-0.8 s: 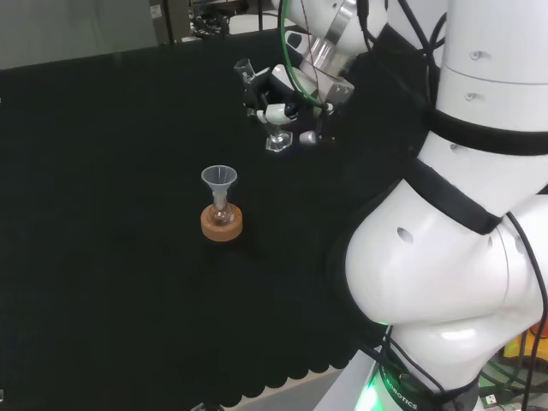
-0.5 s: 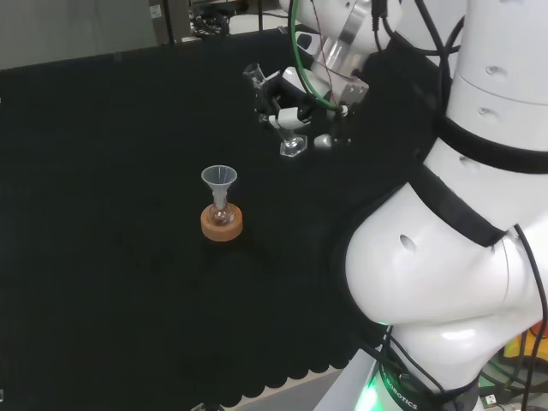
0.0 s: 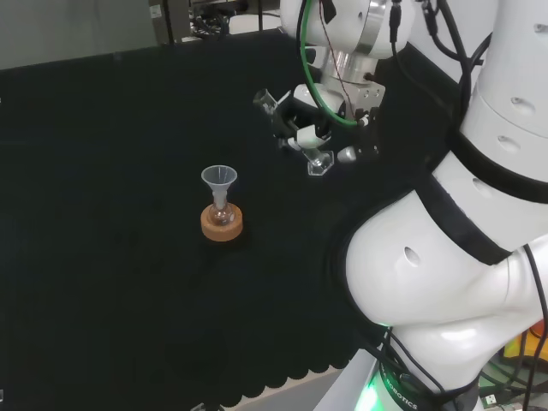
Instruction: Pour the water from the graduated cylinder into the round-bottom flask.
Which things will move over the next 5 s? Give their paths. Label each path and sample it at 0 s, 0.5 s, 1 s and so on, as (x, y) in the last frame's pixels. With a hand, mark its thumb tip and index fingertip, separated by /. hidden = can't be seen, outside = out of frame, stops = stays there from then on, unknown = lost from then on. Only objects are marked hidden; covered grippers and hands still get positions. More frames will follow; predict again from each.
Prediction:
clear graduated cylinder: (291, 130) (291, 146) (285, 155) (277, 159) (277, 163) (275, 162) (274, 158) (275, 154) (274, 152) stops
black and white robot hand: (282, 142)/(274, 116) (283, 159)/(272, 134) (279, 170)/(266, 147) (272, 175)/(258, 153) (274, 180)/(257, 159) (273, 179)/(256, 158) (273, 175)/(256, 155) (274, 171)/(256, 153) (275, 169)/(255, 152) stops

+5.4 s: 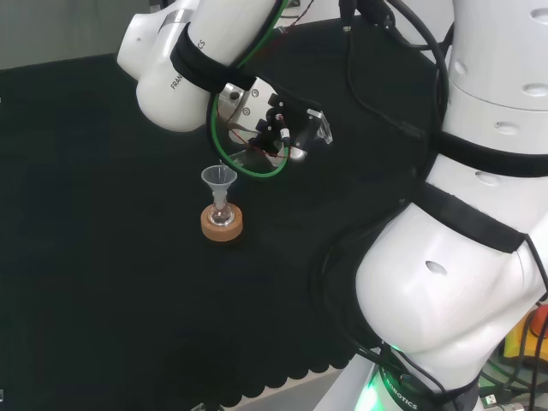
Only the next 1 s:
clear graduated cylinder: (273, 146) (270, 146) (295, 137)
black and white robot hand: (275, 164)/(253, 149) (271, 162)/(251, 145) (291, 154)/(275, 133)

